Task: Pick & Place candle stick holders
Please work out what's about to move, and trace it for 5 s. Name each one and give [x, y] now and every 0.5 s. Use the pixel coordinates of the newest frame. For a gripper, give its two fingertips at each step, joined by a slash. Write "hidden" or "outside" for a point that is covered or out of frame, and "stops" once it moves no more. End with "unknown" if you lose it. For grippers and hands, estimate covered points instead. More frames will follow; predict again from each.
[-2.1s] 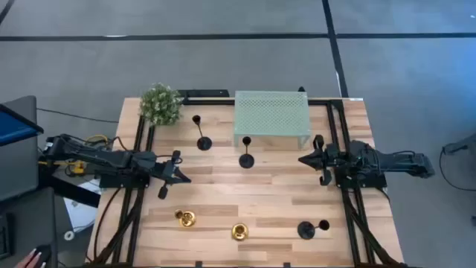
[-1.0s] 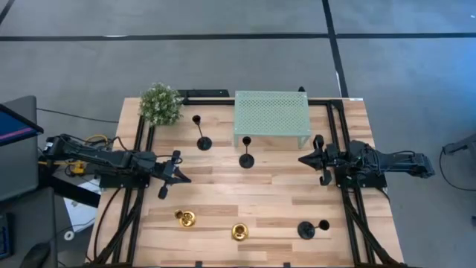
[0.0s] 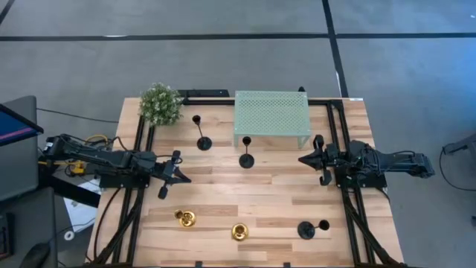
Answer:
robot's left gripper: [191, 182]/[191, 182] [191, 182]/[191, 182] [192, 181]/[191, 181] [192, 180]/[192, 180] [193, 179]/[193, 180] [195, 162]/[195, 162] [195, 157]/[195, 158] [194, 153]/[194, 153] [191, 143]/[192, 147] [190, 139]/[196, 149] [193, 134]/[201, 143]

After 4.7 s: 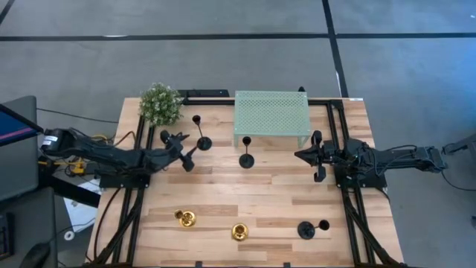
black candlestick holder: [202, 134] [202, 134] [202, 134] [202, 134] [201, 134] [204, 132] [212, 125] [223, 109] [245, 105] [252, 107] [254, 109]
robot's left gripper: [189, 135]/[197, 145] [197, 133]/[203, 141] [198, 130]/[205, 138] [200, 130]/[205, 136] [203, 133]/[203, 133] [208, 133]/[208, 134] [216, 126]/[216, 127] [228, 111]/[228, 112] [251, 110]/[251, 111] [258, 113]/[258, 113] [258, 115]/[258, 115]
robot's right gripper: [294, 153]/[294, 153] [294, 153]/[294, 153] [294, 153]/[294, 153] [294, 153]/[294, 153] [295, 152]/[295, 152] [294, 153]/[294, 153] [294, 149]/[294, 149] [302, 131]/[302, 131] [293, 125]/[293, 125] [280, 119]/[280, 115] [253, 115]/[256, 103]

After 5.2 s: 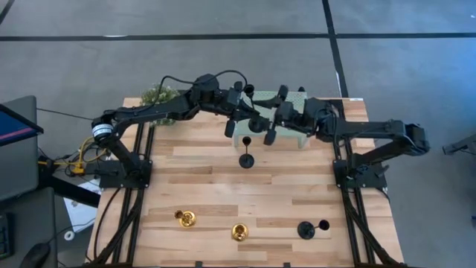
black candlestick holder: [254, 109] [255, 108] [263, 103] [272, 97] [273, 93] [273, 92] [273, 93] [274, 95] stops
robot's left gripper: [258, 115]/[258, 115] [258, 114]/[258, 115] [254, 103]/[254, 108] [236, 96]/[236, 101] [225, 101]/[225, 107] [225, 101]/[225, 107] [225, 101]/[225, 107] [225, 102]/[225, 107] [225, 102]/[225, 107] [225, 102]/[225, 108] [224, 119]/[223, 120]
robot's right gripper: [248, 112]/[252, 102] [250, 104]/[250, 103] [259, 99]/[259, 99] [276, 90]/[276, 89] [270, 87]/[270, 87] [272, 84]/[272, 84] [271, 86]/[271, 86] [267, 93]/[270, 90] [270, 96]/[276, 89] [288, 103]/[295, 93] [302, 127]/[302, 126]

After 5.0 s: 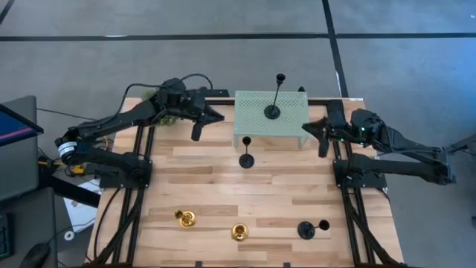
robot's left gripper: [224, 119]/[223, 120] [217, 135]/[217, 135] [217, 151]/[217, 151] [226, 156]/[226, 157] [231, 162]/[230, 163] [237, 163]/[234, 170] [245, 150]/[242, 163] [244, 149]/[243, 161] [246, 149]/[246, 161] [251, 148]/[251, 159] [251, 151]/[251, 155]
robot's right gripper: [302, 127]/[302, 126] [308, 138]/[308, 138] [304, 148]/[304, 148] [302, 156]/[302, 156] stops

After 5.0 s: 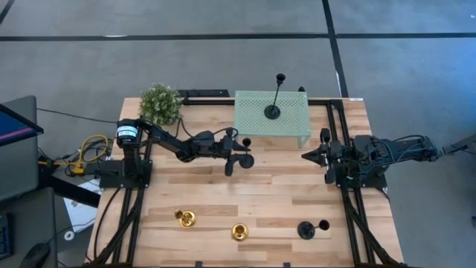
black candlestick holder: [246, 154] [246, 155] [242, 159] [236, 130] [242, 89] [249, 81] [253, 82] [254, 83] stops
robot's left gripper: [251, 151]/[251, 155] [251, 152]/[251, 153] [249, 163]/[249, 163] [234, 127]/[234, 127] [247, 82]/[247, 83] [251, 75]/[251, 76] [255, 77]/[255, 78] [256, 78]/[256, 79] [256, 81]/[256, 81] [255, 82]/[257, 84] [254, 79]/[258, 87]

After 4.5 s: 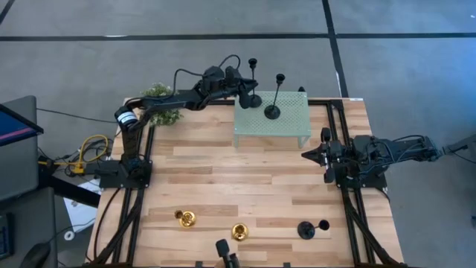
robot's left gripper: [255, 82]/[257, 84] [254, 79]/[258, 87] [252, 75]/[258, 86] [246, 74]/[251, 86] [228, 85]/[232, 94] [233, 95]/[234, 96] [236, 113]/[236, 113] [220, 152]/[220, 152] [214, 155]/[214, 155] stops
robot's right gripper: [302, 155]/[302, 155] [302, 155]/[302, 155] [301, 156]/[301, 156] [301, 156]/[301, 156] [301, 156]/[301, 156] [301, 156]/[301, 156] [302, 157]/[302, 157] [302, 162]/[302, 162] [305, 158]/[305, 158] [320, 165]/[320, 165] [327, 186]/[327, 186]

